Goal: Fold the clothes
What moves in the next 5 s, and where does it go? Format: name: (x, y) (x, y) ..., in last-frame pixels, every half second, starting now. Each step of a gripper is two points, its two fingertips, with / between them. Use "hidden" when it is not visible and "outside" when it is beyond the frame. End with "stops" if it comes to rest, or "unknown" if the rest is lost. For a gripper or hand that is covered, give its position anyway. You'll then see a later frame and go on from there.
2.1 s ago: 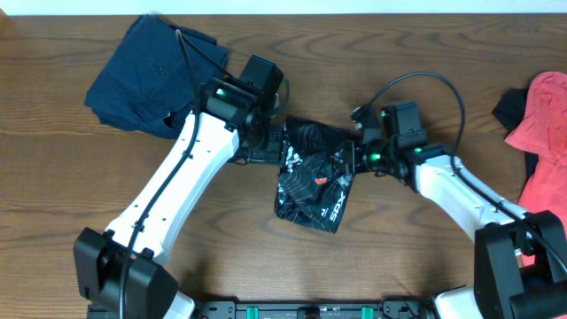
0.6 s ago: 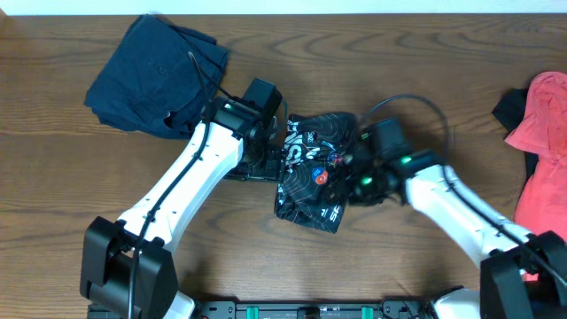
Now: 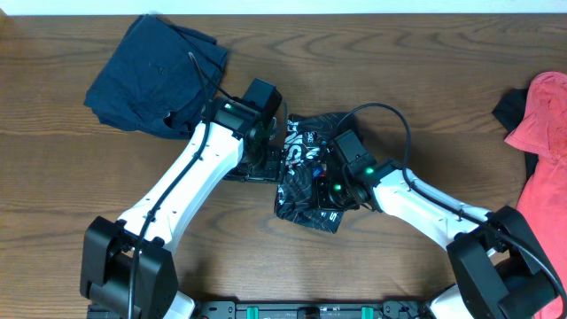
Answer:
black printed shirt: (315, 170) (320, 172) (320, 172) (320, 172) (324, 171) (325, 171) (325, 171) (325, 173) (326, 179) (323, 183) (314, 179)
robot's left gripper: (249, 176)/(279, 180) (249, 175)/(279, 180) (254, 170)/(287, 174) (268, 168)/(300, 174) (278, 191)/(307, 199) (257, 159)/(289, 161) (273, 183)/(291, 182) (292, 189)/(297, 189) (298, 205)/(307, 203) (278, 163)/(286, 160) (276, 166)/(285, 164)
robot's right gripper: (310, 203)/(311, 203) (349, 215)/(350, 215) (353, 171)/(373, 172) (349, 151)/(349, 151) (366, 140)/(377, 144) (351, 152)/(361, 154) (335, 140)/(336, 140) (333, 144)/(333, 144) (348, 166)/(348, 166) (377, 187)/(377, 187) (340, 151)/(356, 152)

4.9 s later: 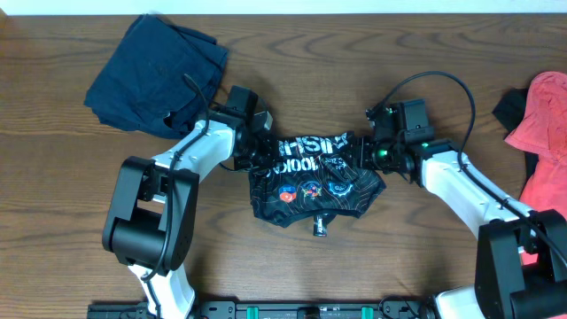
black printed shirt: (314, 179) (314, 182) (313, 183) (311, 183) (310, 183) (312, 183) (319, 184) (290, 135) (212, 58) (154, 62) (144, 75)
robot's left gripper: (275, 165)/(284, 164) (275, 166)/(284, 164) (266, 167)/(275, 165) (251, 173)/(272, 170) (230, 181)/(265, 177) (255, 177)/(284, 172) (293, 194)/(300, 193) (286, 153)/(287, 152) (200, 10)/(202, 10) (134, 90)/(146, 74) (83, 134)/(98, 108)
robot's right gripper: (341, 152)/(357, 154) (351, 159)/(351, 159) (371, 158)/(387, 162) (354, 153)/(359, 153) (330, 181)/(334, 181) (331, 182)/(334, 183) (331, 182)/(333, 183) (354, 159)/(357, 160) (381, 137)/(384, 138) (382, 154)/(384, 155) (381, 153)/(385, 154)

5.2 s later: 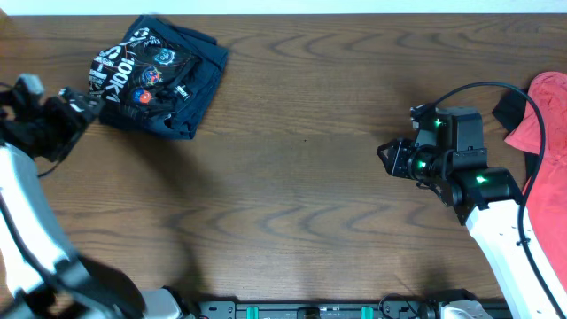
robot's left gripper: (83, 127)/(104, 104) (143, 161)/(195, 172) (138, 163)/(192, 174) (138, 163)/(192, 174) (138, 163)/(192, 174) (138, 163)/(192, 174) (138, 163)/(192, 174) (138, 163)/(192, 175) (132, 130)/(190, 144) (151, 179)/(202, 191) (164, 180)/(211, 191)
robot's right gripper: (379, 150)/(387, 152) (380, 124)/(417, 115) (379, 148)/(421, 139) (385, 157)/(429, 149) (405, 172)/(455, 164) (395, 187)/(440, 179) stops

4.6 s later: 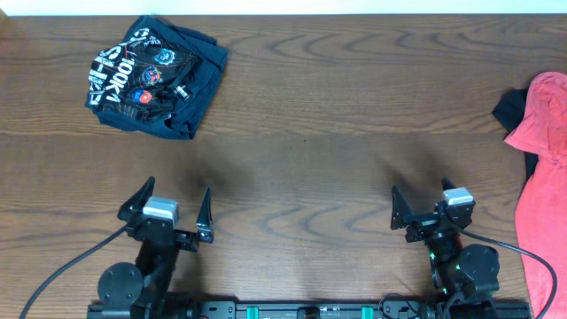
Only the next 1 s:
robot's left gripper: (152, 183)/(204, 195) (169, 182)/(215, 193) (171, 182)/(215, 193)

